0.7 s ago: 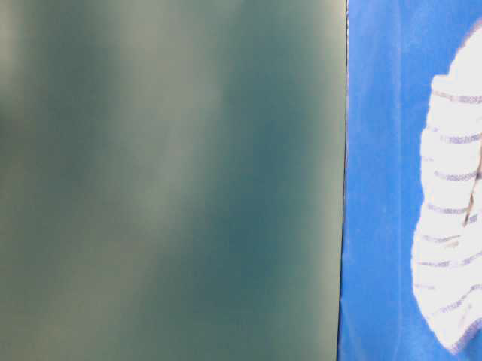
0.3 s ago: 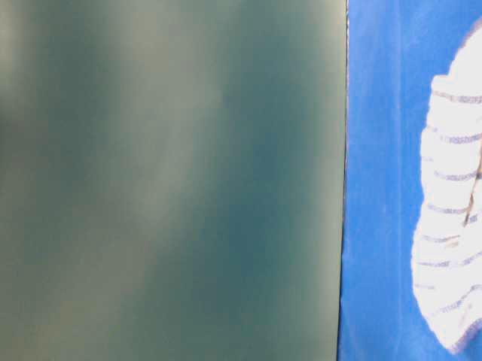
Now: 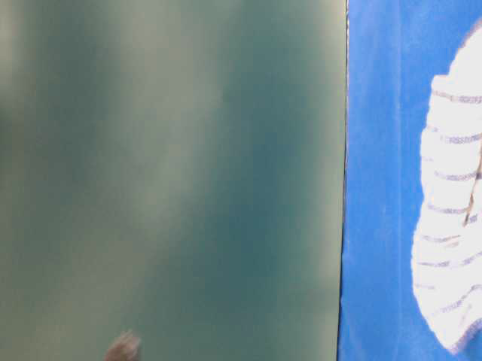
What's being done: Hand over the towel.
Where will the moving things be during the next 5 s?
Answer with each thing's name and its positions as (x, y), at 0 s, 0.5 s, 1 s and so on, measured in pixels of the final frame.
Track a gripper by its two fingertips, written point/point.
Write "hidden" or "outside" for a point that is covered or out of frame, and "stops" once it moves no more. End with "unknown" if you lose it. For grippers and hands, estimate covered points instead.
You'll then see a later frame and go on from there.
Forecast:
white towel with blue stripes: (454, 197) (456, 181) (458, 164) (387, 163) (316, 162) (244, 162) (246, 188) (245, 187) (242, 203) (238, 228) (238, 240)
left gripper: (128, 333)/(133, 338) (304, 270)/(305, 270) (479, 207)/(477, 202) (364, 207)/(364, 205) (245, 207)/(248, 209) (126, 207)/(132, 213) (117, 212)/(123, 218) (112, 211)/(118, 216) (107, 210)/(113, 215) (102, 208)/(108, 213) (94, 216)/(97, 223)
right gripper: outside outside outside outside outside outside (130, 15)/(140, 12) (138, 108)/(151, 103) (158, 189)/(170, 182) (182, 216)/(190, 207) (204, 230)/(209, 219)

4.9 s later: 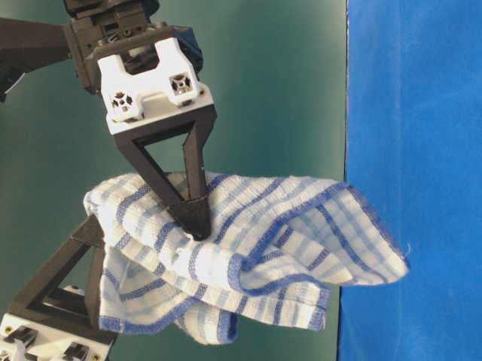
white towel with blue stripes: (235, 248) (249, 209) (264, 169) (387, 188) (446, 197) (446, 201) (438, 194) stops
left gripper: (98, 207)/(104, 212) (78, 253)/(67, 268) (57, 298)/(29, 324) (50, 316)/(15, 345) (50, 316)/(15, 345) (50, 316)/(15, 345) (50, 316)/(15, 345) (53, 317)/(19, 346) outside outside outside
right gripper: (202, 238)/(206, 227) (214, 197)/(218, 188) (225, 157)/(229, 149) (370, 182)/(369, 174) (479, 181)/(474, 174) (480, 184)/(462, 164) (292, 144)/(285, 136) (159, 116)/(166, 109) outside outside outside

